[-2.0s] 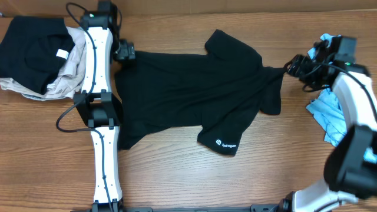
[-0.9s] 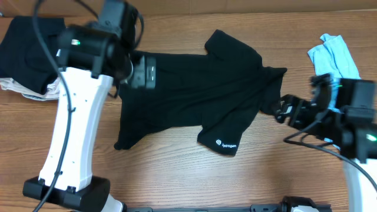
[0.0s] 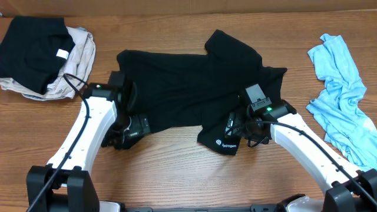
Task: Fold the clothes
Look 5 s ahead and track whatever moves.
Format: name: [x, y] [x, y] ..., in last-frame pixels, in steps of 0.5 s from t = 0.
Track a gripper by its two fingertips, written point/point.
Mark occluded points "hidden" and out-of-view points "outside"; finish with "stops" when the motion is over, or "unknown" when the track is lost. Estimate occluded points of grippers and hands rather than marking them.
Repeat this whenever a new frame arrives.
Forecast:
black t-shirt: [199, 91] [199, 91] [199, 91] [199, 91] [199, 91] [199, 91] [199, 90] [200, 90] [200, 84] [202, 74] [204, 81]
robot's left gripper: [115, 144]/[144, 135] [123, 149]/[139, 142] [119, 147]/[132, 143] [122, 136]/[133, 134] [130, 139]/[131, 139] [131, 136]/[131, 136] [137, 120]/[138, 120] [137, 124]/[137, 124] [133, 123]/[133, 123] [114, 74]/[114, 74] [107, 72]/[107, 72]
robot's right gripper: [229, 131]/[253, 136] [236, 129]/[259, 137] [235, 128]/[259, 135] [236, 128]/[259, 135] [236, 128]/[259, 135] [236, 133]/[257, 140] [229, 148]/[243, 152] [231, 152]/[236, 153] [248, 148]/[248, 148] [310, 92]/[310, 92] [322, 95]/[322, 95]

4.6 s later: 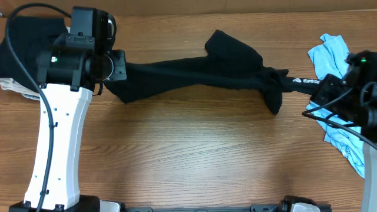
black t-shirt: [203, 72] [204, 83] [204, 95] [203, 101] stops
robot's left gripper: [111, 68]/[112, 68] [106, 77]/[107, 77] [115, 118]/[115, 118] [122, 117]/[122, 117] [125, 117]/[125, 117] [127, 108]/[127, 108] [114, 113]/[141, 107] [101, 67]/[132, 63] [111, 69]/[134, 68] [113, 71]/[137, 69] [112, 71]/[138, 70]
robot's right gripper: [318, 90]/[318, 90] [320, 103]/[320, 103] [300, 131]/[300, 131] [294, 121]/[294, 121] [286, 104]/[286, 104] [277, 97]/[278, 97] [267, 93]/[285, 103] [273, 64]/[298, 72] [262, 66]/[288, 71] [259, 68]/[286, 73] [258, 68]/[285, 73]

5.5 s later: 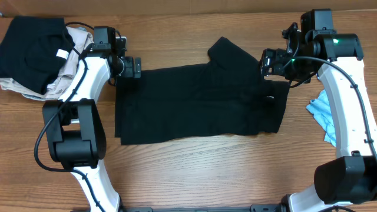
robot's left gripper: [114, 71]/[139, 70] [113, 71]/[139, 70] [113, 71]/[139, 70] [113, 71]/[139, 70] [115, 69]/[140, 70] [125, 72]/[132, 72] [130, 75]/[130, 75] [130, 75]/[131, 75] [130, 75]/[131, 75] [130, 75]/[131, 75] [127, 65]/[127, 65]
robot's right gripper: [258, 69]/[285, 74] [258, 70]/[285, 75] [258, 69]/[285, 75] [258, 65]/[285, 70] [258, 55]/[285, 59] [259, 44]/[284, 48] [225, 26]/[247, 25] [218, 39]/[237, 38] [223, 41]/[235, 41] [230, 46]/[231, 46] [246, 41]/[246, 41]

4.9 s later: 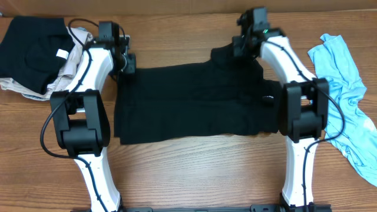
black t-shirt: [201, 99] [197, 93] [197, 98] [196, 105] stops
robot's left gripper: [128, 70]/[128, 70] [122, 53]/[122, 53] [123, 70]/[123, 70] [119, 79]/[119, 79] [115, 95]/[130, 94] [110, 65]/[133, 62] [114, 51]/[142, 48] [103, 60]/[139, 60] [108, 61]/[141, 62] [111, 69]/[140, 72] [112, 86]/[136, 88]
robot's right gripper: [239, 47]/[239, 47] [268, 47]/[268, 47] [269, 67]/[270, 67] [265, 97]/[265, 97] [266, 109]/[274, 112] [274, 85]/[288, 89] [279, 98]/[298, 103] [273, 101]/[294, 105] [268, 95]/[292, 99] [262, 90]/[286, 95] [261, 86]/[286, 92]

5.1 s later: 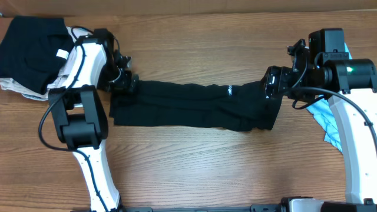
black t-shirt: [197, 105] [197, 105] [193, 104] [194, 103] [195, 100] [204, 99] [216, 102] [216, 102] [216, 102] [216, 102] [225, 104]
robot's left gripper: [115, 92]/[137, 93] [116, 100]/[136, 102] [124, 94]/[128, 94] [134, 94]/[134, 94] [130, 68]/[131, 68] [161, 68]/[161, 68] [191, 79]/[201, 84] [193, 79]/[217, 91] [186, 43]/[213, 58] [166, 40]/[194, 54] [167, 46]/[193, 61]
robot's right gripper: [261, 85]/[286, 91] [260, 80]/[288, 86] [258, 85]/[285, 91] [258, 86]/[285, 92] [258, 85]/[285, 91] [258, 84]/[285, 90] [258, 84]/[285, 91] [260, 89]/[286, 97] [253, 108]/[276, 118] [257, 110]/[272, 119] [261, 110]/[262, 111]

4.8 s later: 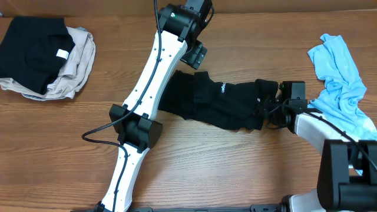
black t-shirt: [216, 102] [237, 108] [232, 101] [225, 101] [223, 102] [223, 102] [223, 102] [223, 102] [223, 102] [225, 104] [227, 107]
robot's left gripper: [167, 45]/[193, 60] [150, 41]/[179, 51] [109, 37]/[140, 39] [109, 36]/[140, 38] [120, 39]/[150, 40] [145, 46]/[173, 48] [169, 52]/[197, 58] [169, 67]/[195, 73] [179, 67]/[202, 74] [203, 89]/[224, 95] [207, 101]/[231, 106]
robot's right gripper: [257, 106]/[266, 112] [279, 118]/[279, 118] [280, 84]/[280, 84] [206, 91]/[219, 91] [228, 73]/[254, 80] [251, 77]/[276, 89] [266, 79]/[291, 94] [276, 79]/[302, 94] [281, 74]/[307, 88] stops

